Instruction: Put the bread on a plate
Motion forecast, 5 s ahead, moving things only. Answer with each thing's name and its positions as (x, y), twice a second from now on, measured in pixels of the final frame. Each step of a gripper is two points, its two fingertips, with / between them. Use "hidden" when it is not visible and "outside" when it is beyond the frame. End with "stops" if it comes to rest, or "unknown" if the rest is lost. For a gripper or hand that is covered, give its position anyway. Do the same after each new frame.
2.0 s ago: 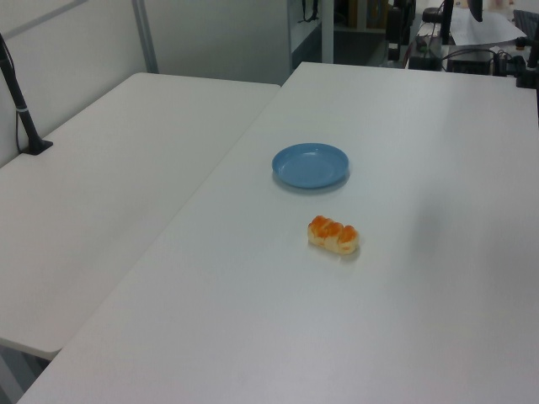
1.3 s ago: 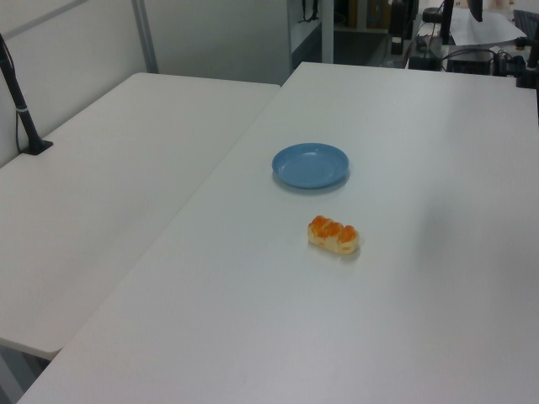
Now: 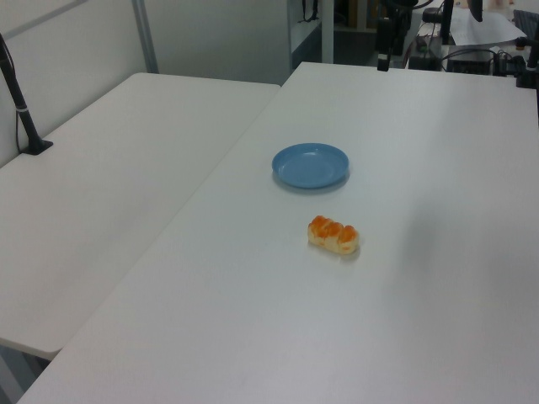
gripper: (396, 56)/(382, 71) (395, 58)/(381, 72) (398, 51)/(385, 66) (400, 46)/(386, 61) (383, 83)/(368, 100) (348, 146)/(332, 165) (347, 184)/(332, 206) (356, 197)/(340, 223) (349, 215)/(331, 240) (347, 226)/(332, 250) (338, 237)/(333, 246)

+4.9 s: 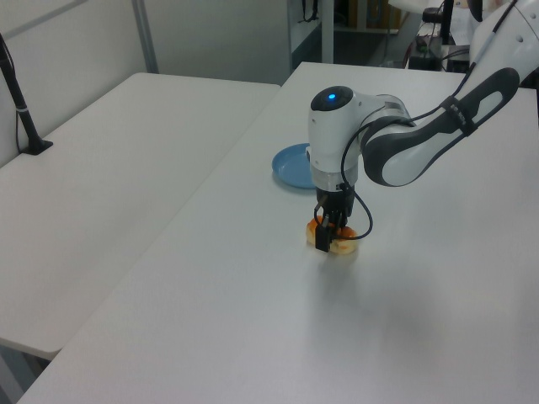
bread roll with orange top: (332, 236) (324, 227) (316, 187) (313, 166) (314, 161) (317, 157) (320, 151) (327, 158) (319, 160) (316, 161) (316, 162)
gripper: (339, 237)/(333, 247) (331, 227)/(326, 235) (321, 185)/(315, 192) (321, 166)/(314, 172) (321, 164)/(314, 170) (324, 159)/(318, 165) (328, 152)/(321, 158) (337, 159)/(330, 164) (325, 164)/(318, 168) (325, 160)/(314, 167) (333, 132)/(306, 144)

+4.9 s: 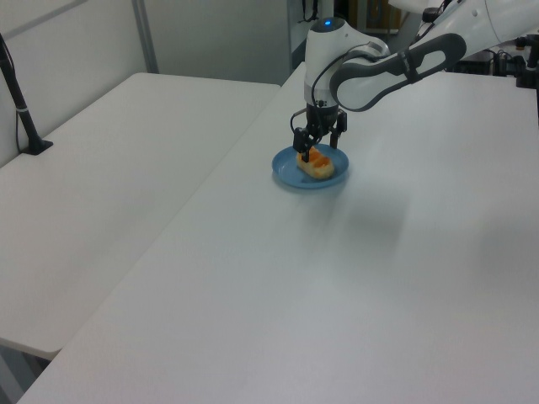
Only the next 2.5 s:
gripper: (332, 148)/(306, 160) (371, 66)/(349, 82) (426, 20)/(417, 38) (424, 31)/(416, 49) (418, 28)/(408, 42) (414, 33)/(402, 47)

